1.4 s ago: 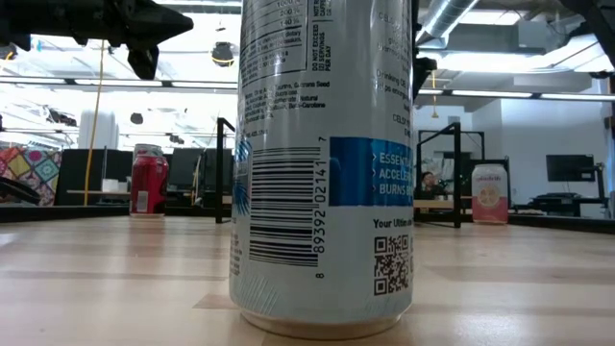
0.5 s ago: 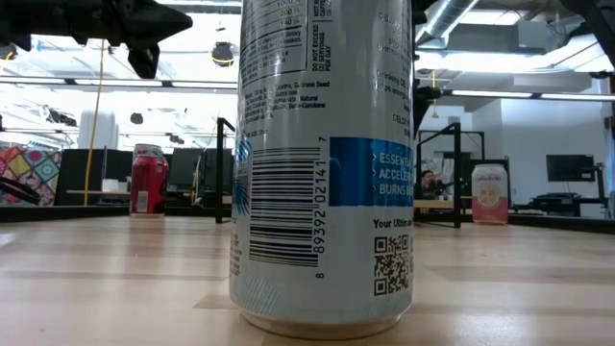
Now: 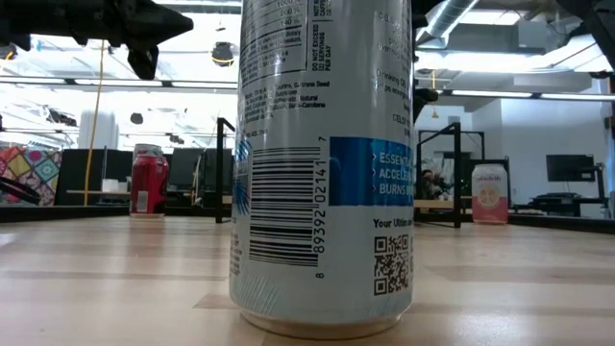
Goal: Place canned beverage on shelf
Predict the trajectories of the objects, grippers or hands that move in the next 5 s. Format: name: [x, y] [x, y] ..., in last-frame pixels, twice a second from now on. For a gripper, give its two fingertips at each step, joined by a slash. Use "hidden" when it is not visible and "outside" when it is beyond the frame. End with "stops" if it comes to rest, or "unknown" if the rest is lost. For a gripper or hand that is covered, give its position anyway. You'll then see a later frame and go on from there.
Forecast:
robot's right gripper: [385, 145]/[403, 148] [367, 139]/[383, 146] [365, 152]/[380, 156] [359, 153]/[372, 156] [354, 160]/[368, 162] [347, 158]/[363, 162] [345, 158]/[364, 163] [345, 140]/[364, 145] [355, 69]/[373, 82] outside/[415, 21] outside/[400, 10]

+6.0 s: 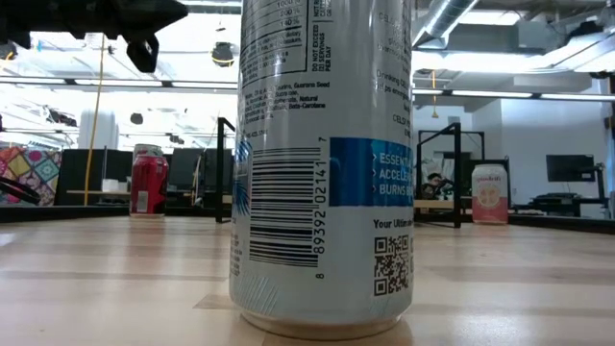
robot's left gripper: [187, 9]/[187, 9] [190, 17]/[190, 17] outside outside outside outside outside outside outside outside [181, 2]/[181, 2]
robot's right gripper: outside outside/[406, 10] outside outside outside/[533, 31] outside outside outside stops

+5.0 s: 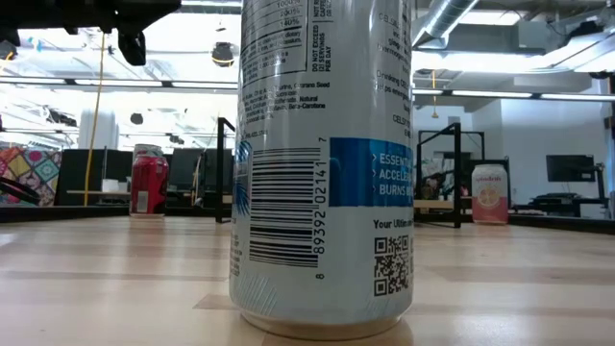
white and pink slim can: hidden hidden [550, 58] [470, 81] [412, 100] [405, 106] [407, 115] [421, 134] [419, 151] stops
robot's right gripper: outside outside outside [444, 57]/[466, 75] [406, 108]/[426, 119] [379, 109]/[397, 120] [411, 111]/[429, 120] [423, 125]/[441, 131] [418, 137]/[437, 142] [415, 136]/[438, 142] [412, 135]/[436, 142]

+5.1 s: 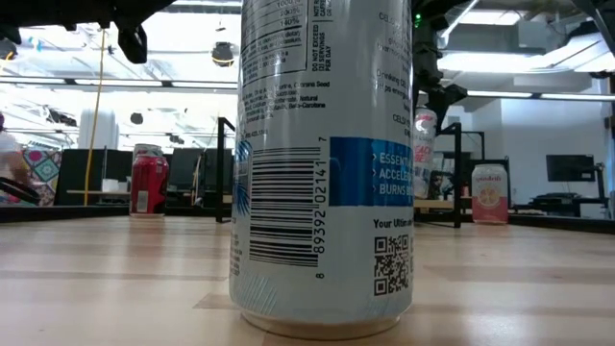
robot's right gripper: [410, 135]/[434, 142] [401, 135]/[431, 143] [388, 133]/[421, 143] [377, 108]/[404, 120] [393, 93]/[387, 103] [411, 112]/[402, 121] [407, 131]/[397, 137] [412, 140]/[403, 144] [414, 142]/[406, 144] [415, 147]/[409, 148] [401, 144]/[398, 143]

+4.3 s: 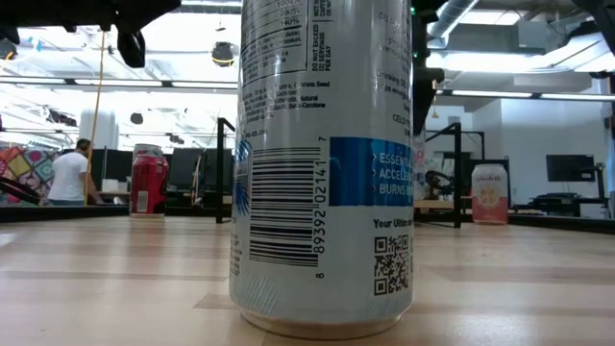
robot's right gripper: [416, 145]/[409, 147] [400, 140]/[396, 139] [400, 153]/[396, 152] [403, 154]/[400, 153] [404, 154]/[400, 153] [400, 153]/[396, 153] [400, 154]/[397, 152] [400, 154]/[397, 152] [399, 153]/[396, 152] [401, 140]/[397, 137] [403, 128]/[398, 121]

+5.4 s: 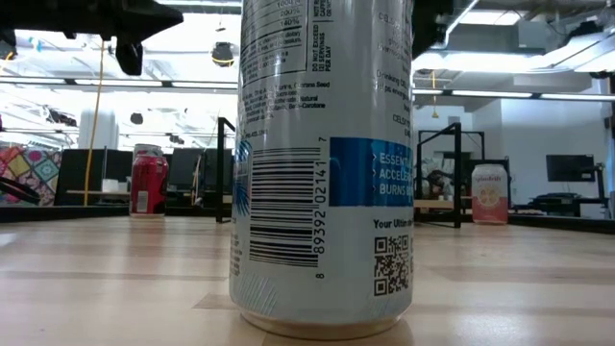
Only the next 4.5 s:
robot's left gripper: [184, 17]/[184, 17] [171, 26]/[171, 26] [187, 69]/[187, 69] [201, 87]/[201, 87] [174, 95]/[174, 95] [153, 146]/[153, 146] [165, 136]/[172, 137] [160, 143]/[177, 147] [147, 145]/[169, 152] [143, 160]/[166, 168]
robot's right gripper: [406, 54]/[408, 73] outside/[426, 23] [361, 49]/[380, 72] [446, 56]/[447, 63] [440, 24]/[448, 42] [439, 47]/[442, 54] [452, 71]/[450, 66] [439, 84]/[440, 76] [424, 86]/[428, 80] [424, 88]/[427, 82]

